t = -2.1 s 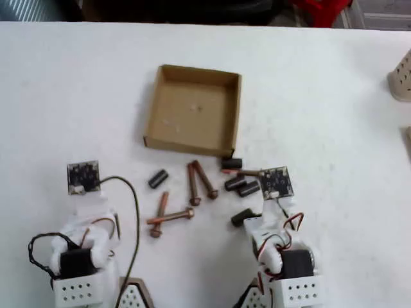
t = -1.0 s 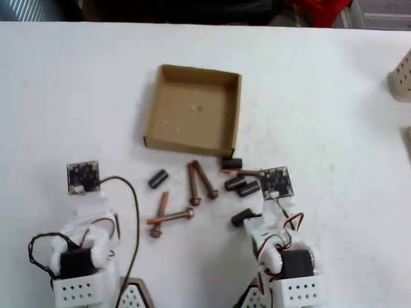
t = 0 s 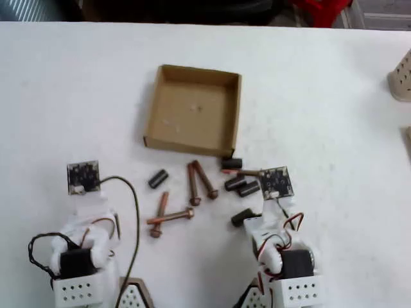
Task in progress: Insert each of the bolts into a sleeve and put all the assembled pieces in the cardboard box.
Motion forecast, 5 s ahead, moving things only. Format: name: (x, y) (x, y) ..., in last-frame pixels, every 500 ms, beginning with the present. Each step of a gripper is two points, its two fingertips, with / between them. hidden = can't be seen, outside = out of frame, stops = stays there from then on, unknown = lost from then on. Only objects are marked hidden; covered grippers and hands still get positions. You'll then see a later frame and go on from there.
left gripper: (94, 212)/(103, 211) (95, 210)/(104, 209) (95, 207)/(104, 207) (96, 205)/(105, 205) (93, 190)/(102, 190) (96, 183)/(105, 183) (104, 182)/(112, 183) (105, 181)/(113, 182) (101, 180)/(110, 179) stops
right gripper: (265, 219)/(273, 218) (266, 218)/(275, 217) (268, 218)/(277, 217) (270, 218)/(279, 217) (271, 218)/(280, 217) (274, 216)/(283, 216) (278, 213)/(287, 213) (275, 212)/(284, 213) (267, 212)/(277, 213) (258, 212)/(268, 214) (246, 217)/(258, 218)

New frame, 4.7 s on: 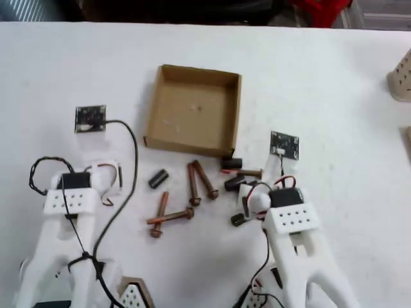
black sleeve: (242, 218) (237, 220) (234, 221) (234, 231) (233, 237) (229, 239) hidden hidden hidden hidden hidden
right gripper: (252, 214)/(263, 215) (242, 219)/(254, 219) (240, 221)/(256, 221) (231, 227)/(251, 225) (225, 232)/(244, 230) (223, 238)/(235, 234) (240, 229)/(251, 226) (261, 216)/(272, 215) (283, 203)/(294, 204) (281, 207)/(292, 207) (284, 200)/(295, 200)

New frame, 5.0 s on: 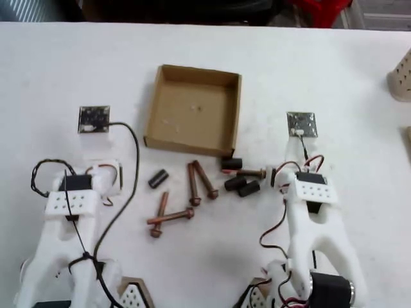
left gripper: (101, 180)/(110, 180) (101, 180)/(110, 180) (101, 180)/(110, 180) (101, 180)/(110, 180) (101, 181)/(110, 181) (110, 177)/(119, 178) (151, 160)/(159, 164) (213, 144)/(218, 152) (230, 159)/(233, 173) (240, 164)/(241, 180) (247, 165)/(246, 179)
right gripper: (284, 200)/(295, 200) (283, 198)/(294, 197) (282, 197)/(293, 195) (281, 196)/(292, 193) (280, 196)/(291, 192) (287, 196)/(298, 194) (299, 189)/(310, 190) (314, 180)/(325, 182) (366, 198)/(375, 204) (386, 205)/(394, 212) (387, 208)/(396, 215)

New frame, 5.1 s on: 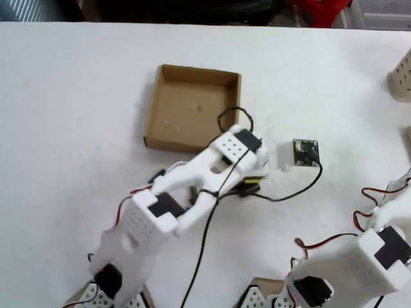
black sleeve: hidden hidden hidden hidden (329, 185) (288, 171) hidden hidden (186, 163) (184, 157) (181, 151)
copper-coloured bolt: hidden hidden hidden (177, 138) (111, 144) (91, 181) (89, 190) stops
left gripper: (248, 166)/(247, 179) (247, 168)/(249, 175) (225, 144)/(230, 149) (178, 127)/(185, 130) (107, 133)/(116, 133) (87, 171)/(95, 170) (85, 180)/(93, 179) stops
right gripper: (388, 209)/(396, 216) (388, 209)/(396, 216) (388, 210)/(397, 217) (373, 201)/(382, 207) (325, 181)/(335, 183) (282, 169)/(293, 169) (222, 168)/(233, 165) (197, 166)/(208, 162) (182, 164)/(193, 159) (178, 157)/(189, 152) (175, 152)/(187, 146)

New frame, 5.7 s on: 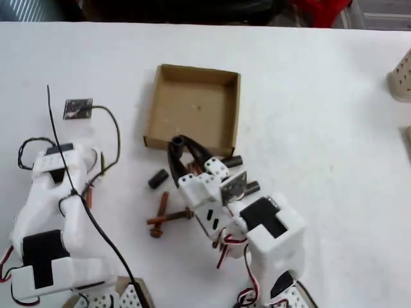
black sleeve: (177, 144) (166, 162) (161, 169) (161, 170) (161, 171) (162, 171) hidden hidden hidden hidden hidden
copper-coloured bolt: (89, 188) (98, 172) hidden (117, 119) (137, 124) (153, 137) (158, 141) (159, 143) (156, 144) (153, 143) (153, 146)
left gripper: (85, 178)/(94, 177) (93, 162)/(102, 162) (100, 134)/(110, 134) (112, 116)/(122, 117) (132, 122)/(144, 123) (148, 135)/(160, 136) (152, 140)/(164, 141) (153, 142)/(165, 143) (151, 143)/(163, 144) (148, 143)/(160, 143) (148, 146)/(160, 147)
right gripper: (171, 144)/(183, 138) (160, 163)/(171, 155) (155, 171)/(166, 162) (155, 172)/(166, 164) (155, 173)/(166, 166) (155, 173)/(166, 166) (155, 173)/(166, 166) (155, 173)/(166, 166) (154, 175)/(165, 167) (151, 179)/(162, 171) (151, 180)/(161, 172)

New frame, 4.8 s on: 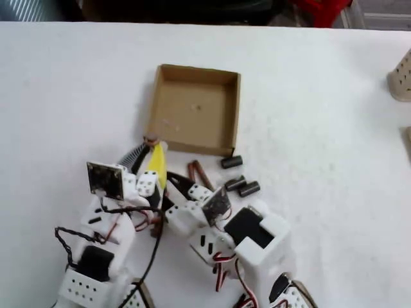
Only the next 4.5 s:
black sleeve: hidden hidden hidden (168, 172) (168, 171) (173, 165) (180, 157) (190, 149) (211, 134) (216, 107)
copper-coloured bolt: (152, 143) (155, 151) (158, 159) (166, 167) (167, 167) (173, 161) (180, 154) (191, 146) (211, 132) (216, 105)
left gripper: (146, 142)/(159, 143) (150, 151)/(161, 152) (153, 160)/(164, 161) (151, 166)/(180, 172) (134, 159)/(184, 165) (119, 166)/(160, 170) (105, 178)/(129, 179) (94, 187)/(104, 186) stops
right gripper: (150, 181)/(160, 173) (152, 180)/(162, 171) (154, 179)/(165, 170) (161, 174)/(172, 167) (162, 173)/(173, 166) (167, 167)/(179, 160) (174, 158)/(186, 152) (184, 149)/(197, 145) (204, 134)/(218, 130) (209, 106)/(222, 103)

